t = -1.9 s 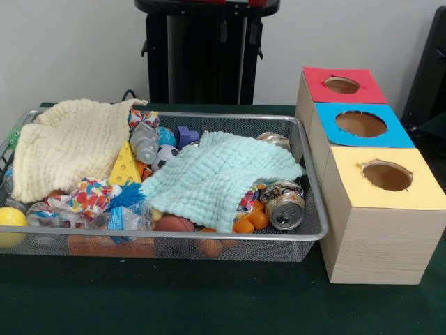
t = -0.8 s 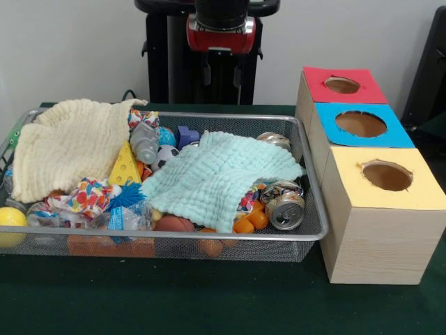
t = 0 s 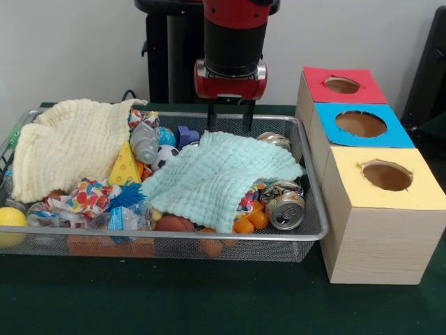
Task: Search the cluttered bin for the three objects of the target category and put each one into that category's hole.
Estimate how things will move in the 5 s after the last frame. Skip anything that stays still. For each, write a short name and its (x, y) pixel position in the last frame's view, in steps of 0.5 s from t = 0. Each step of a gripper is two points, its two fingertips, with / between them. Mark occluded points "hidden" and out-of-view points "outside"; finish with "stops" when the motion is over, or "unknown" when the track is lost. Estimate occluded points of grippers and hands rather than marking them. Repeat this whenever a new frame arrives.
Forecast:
mint green cloth: (217, 176) (217, 176) (217, 176) (217, 179) (217, 181) (216, 183) (212, 177) (191, 149) (166, 126) (145, 117) (145, 117)
gripper: (237, 132)/(212, 131) (240, 146)/(216, 145) (245, 162)/(221, 162) (243, 173)/(219, 172) (236, 178)/(212, 177) (220, 178)/(220, 178) (224, 174)/(224, 174) (196, 114)/(196, 114) (144, 71)/(144, 71) (120, 69)/(120, 69) (119, 70)/(119, 70)

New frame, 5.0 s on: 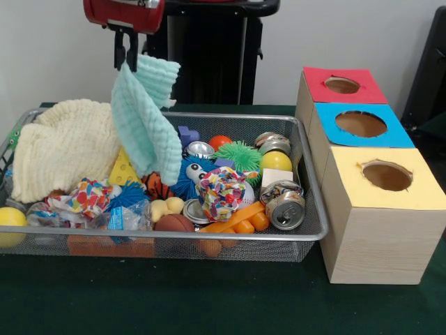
mint green cloth: (145, 117) (144, 117) (148, 124) (199, 120) (230, 119) (235, 133) stops
gripper: (119, 70)/(119, 70) (122, 68)/(122, 68) (135, 70)/(135, 70) (204, 70)/(204, 70) (245, 81)/(241, 81) (260, 94)/(236, 94) (242, 89)/(217, 88) (181, 107)/(154, 104) (171, 144)/(143, 141) (186, 169)/(158, 167) (185, 184)/(158, 182)

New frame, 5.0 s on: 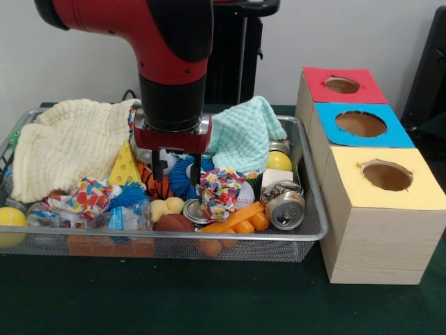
crushed plastic bottle with blue label: (120, 223) (120, 223) (120, 223) (120, 223) (114, 221) (112, 221) (106, 214) (119, 199) (159, 149) (200, 122) (250, 110)
gripper: (185, 184)/(158, 182) (184, 185)/(157, 183) (168, 185)/(141, 183) (150, 201)/(123, 198) (142, 226)/(116, 223) (141, 228)/(115, 225) (130, 227)/(127, 226) (140, 209)/(138, 209) (182, 149)/(179, 149) (216, 129)/(213, 129) (270, 116)/(267, 116)

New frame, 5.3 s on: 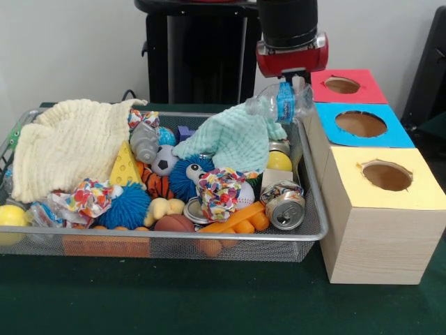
crushed plastic bottle with blue label: (282, 103) (309, 105) (350, 91) (389, 63) (405, 53) (410, 57) (415, 61) (419, 75) (418, 88) (412, 94) (409, 94)
gripper: (299, 109)/(296, 109) (322, 113)/(319, 114) (365, 99)/(362, 101) (416, 54)/(413, 55) (422, 50)/(420, 52) (427, 50)/(425, 52) (431, 52)/(428, 54) (437, 66)/(435, 68) (440, 83)/(437, 84) (429, 88)/(427, 90) (422, 88)/(420, 90)

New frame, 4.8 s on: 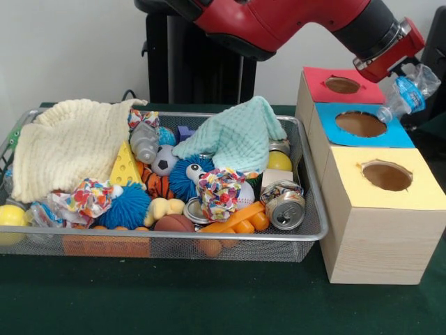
crushed plastic bottle with blue label: (409, 94) (409, 94) (406, 93) (398, 96) (385, 112) (377, 117) (375, 117) (374, 117) (360, 132) hidden hidden
gripper: (424, 88)/(422, 90) (420, 88)/(418, 90) (418, 88)/(415, 90) (411, 92)/(408, 94) (400, 112)/(397, 114) (396, 111)/(394, 113) (391, 111)/(389, 113) (391, 111)/(389, 113) (395, 109)/(388, 113) stops

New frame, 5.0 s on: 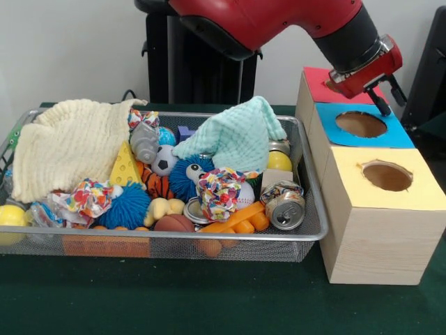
gripper: (395, 109)/(388, 114) (395, 112)/(388, 115) (363, 126)/(352, 129) (356, 130)/(335, 136) (356, 130)/(335, 136) (356, 129)/(335, 134) (356, 124)/(334, 130) (356, 123)/(334, 130) (356, 123)/(334, 130) (356, 123)/(334, 130) (346, 125)/(335, 128)

